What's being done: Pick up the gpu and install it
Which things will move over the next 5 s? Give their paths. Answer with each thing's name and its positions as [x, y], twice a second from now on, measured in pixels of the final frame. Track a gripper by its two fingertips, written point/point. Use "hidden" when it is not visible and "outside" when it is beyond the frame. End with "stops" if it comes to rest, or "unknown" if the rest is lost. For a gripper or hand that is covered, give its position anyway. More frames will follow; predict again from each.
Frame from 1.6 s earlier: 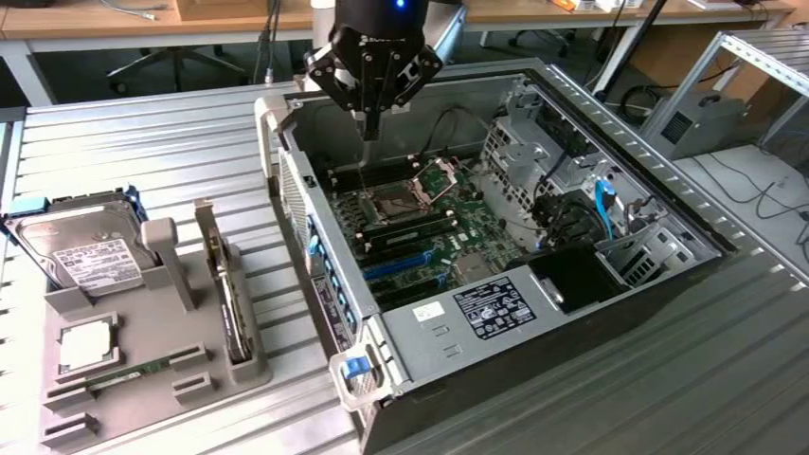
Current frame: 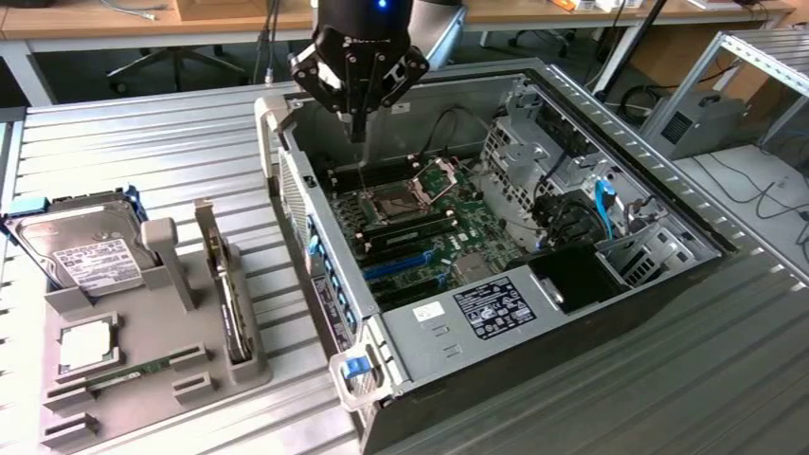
gripper: [357, 135]/[357, 135] [353, 136]/[353, 136] [349, 137]/[348, 137] [344, 138]/[343, 138] [340, 138]/[340, 138] [336, 139]/[336, 139] [332, 140]/[331, 140] [328, 140]/[327, 140] [324, 141]/[324, 141] [320, 142]/[319, 142] [316, 142]/[316, 142]

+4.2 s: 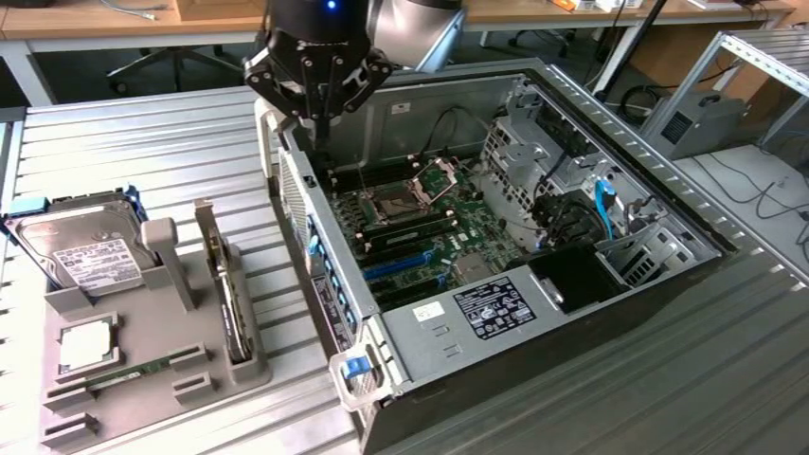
gripper: [322, 141]/[321, 141] [319, 142]/[318, 142] [315, 142]/[314, 143] [310, 143]/[309, 143] [304, 144]/[304, 144] [299, 145]/[299, 145] [295, 146]/[294, 146] [290, 147]/[290, 147] [285, 148]/[284, 148] [279, 149]/[279, 149] [274, 149]/[274, 150]

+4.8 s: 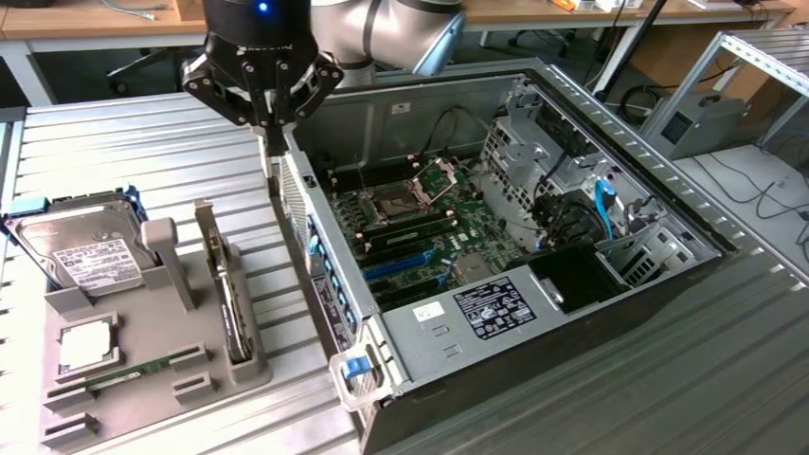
gripper: [276, 149]/[276, 149] [271, 150]/[270, 150] [264, 151]/[263, 151] [255, 153]/[255, 153] [242, 155]/[241, 156] [228, 158]/[227, 158] [216, 161]/[215, 161] [205, 163]/[204, 163] [197, 165]/[196, 165] stops

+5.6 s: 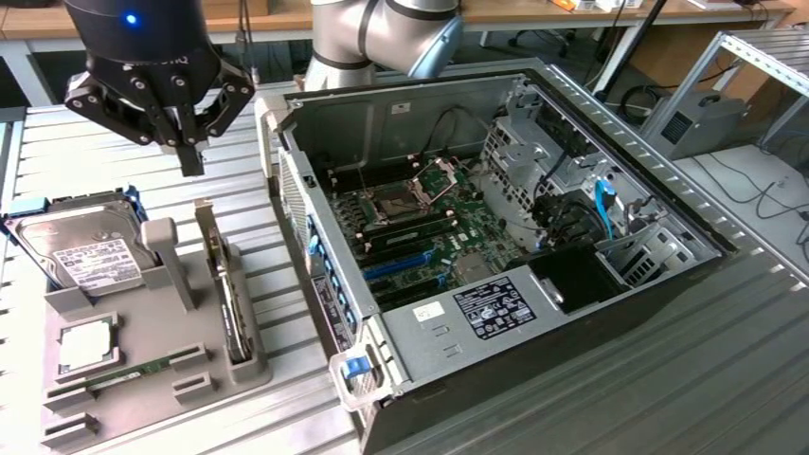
gripper: [195, 168]/[194, 168] [196, 174]/[196, 174] [197, 179]/[197, 179] [198, 185]/[197, 185] [198, 190]/[198, 190] [198, 194]/[198, 194] [199, 202]/[198, 202] [199, 209]/[198, 209] [198, 211]/[197, 211] [191, 212]/[190, 212] [185, 214]/[184, 214]

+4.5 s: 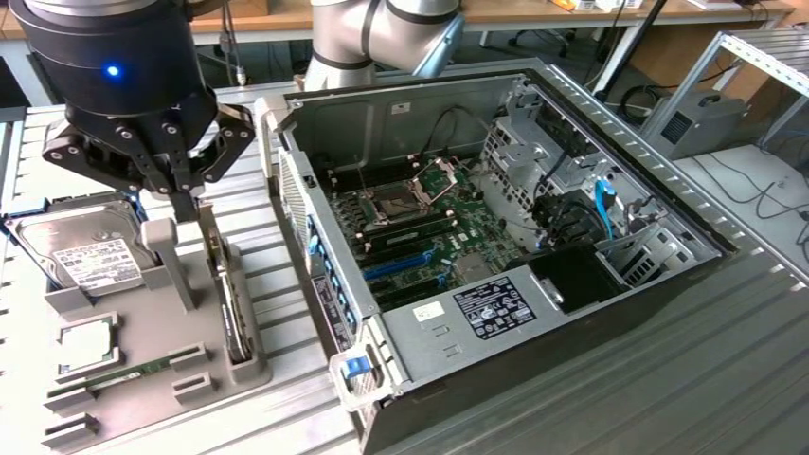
gripper: [191, 212]/[190, 212] [185, 214]/[184, 214] [185, 214]/[184, 214] [185, 214]/[184, 214] [193, 212]/[175, 216] [206, 209]/[161, 217] stops

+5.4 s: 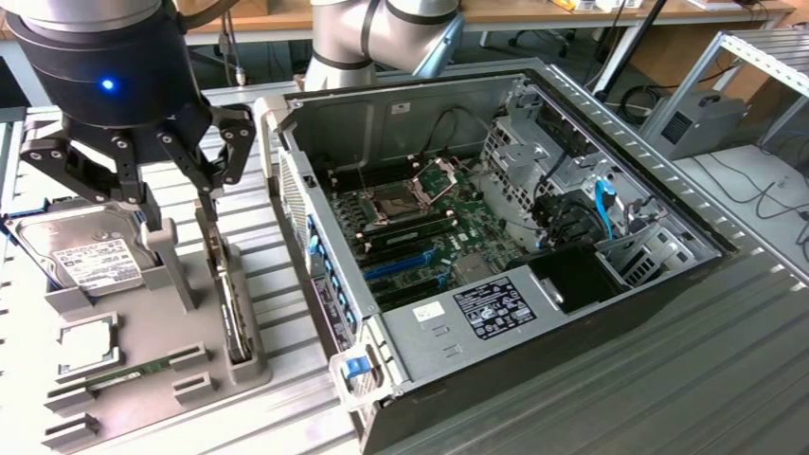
gripper: [210, 213]/[160, 222] [211, 215]/[161, 223] [212, 220]/[164, 229] [213, 223]/[165, 232] [214, 225]/[166, 234] [215, 228]/[168, 236] [215, 230]/[168, 238] [216, 232]/[169, 240] [217, 234]/[170, 243] [217, 237]/[172, 246] [219, 242]/[174, 251]

